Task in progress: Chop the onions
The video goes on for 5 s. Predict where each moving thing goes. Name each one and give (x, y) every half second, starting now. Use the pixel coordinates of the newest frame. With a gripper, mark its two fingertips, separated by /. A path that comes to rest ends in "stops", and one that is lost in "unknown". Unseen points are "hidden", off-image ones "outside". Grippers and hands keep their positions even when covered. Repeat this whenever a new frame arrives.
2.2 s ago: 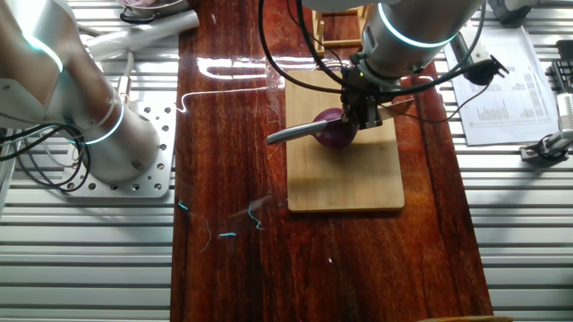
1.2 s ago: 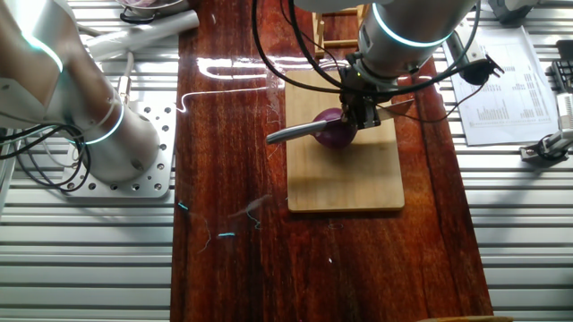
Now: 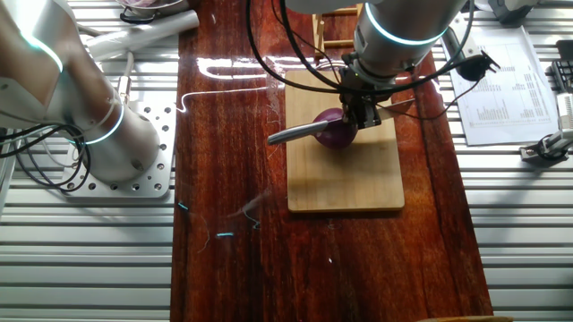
steel cleaver knife: (344, 122) (344, 122) (345, 122) (346, 123) (342, 123) (339, 123) (339, 123) (333, 126) (328, 123) stops
gripper: (347, 120)/(347, 120) (347, 120)/(347, 120) (348, 120)/(348, 120) (345, 123)/(347, 128) (345, 122)/(346, 126) (346, 123)/(347, 123) (347, 124)/(347, 124) (344, 121)/(346, 126) (336, 116)/(340, 125) (329, 115)/(332, 124) (327, 118)/(327, 118)

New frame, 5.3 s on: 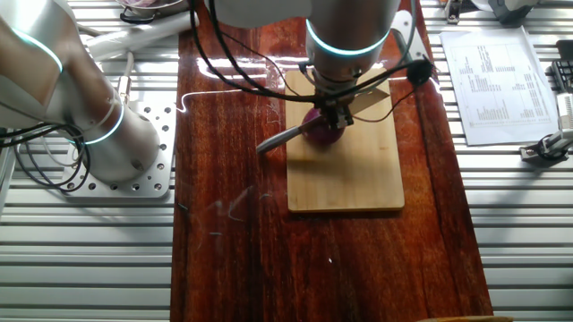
red onion: (323, 126) (336, 125) (348, 123) (354, 117) (360, 111) (351, 115) (353, 118) (351, 119) (347, 121) stops
steel cleaver knife: (325, 119) (339, 118) (354, 117) (360, 110) (367, 104) (357, 108) (357, 111) (354, 112) (350, 114) stops
gripper: (328, 118)/(328, 119) (334, 120)/(334, 120) (357, 118)/(357, 118) (368, 114)/(368, 114) (375, 103)/(375, 103) (368, 109)/(368, 109) (355, 112)/(355, 112) (359, 114)/(359, 114) (350, 115)/(350, 115) stops

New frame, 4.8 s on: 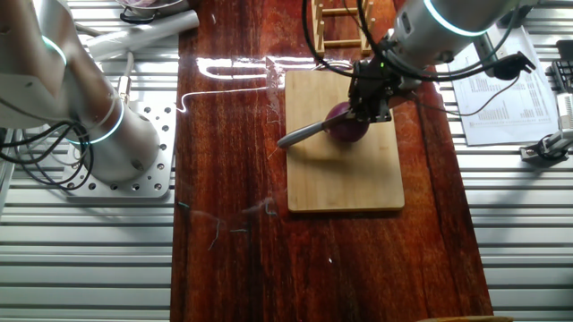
gripper: (349, 117)/(349, 117) (348, 113)/(350, 121) (342, 113)/(345, 122) (336, 113)/(339, 121) (334, 108)/(337, 117) (334, 106)/(337, 115) (337, 106)/(339, 115) (342, 105)/(343, 111) stops

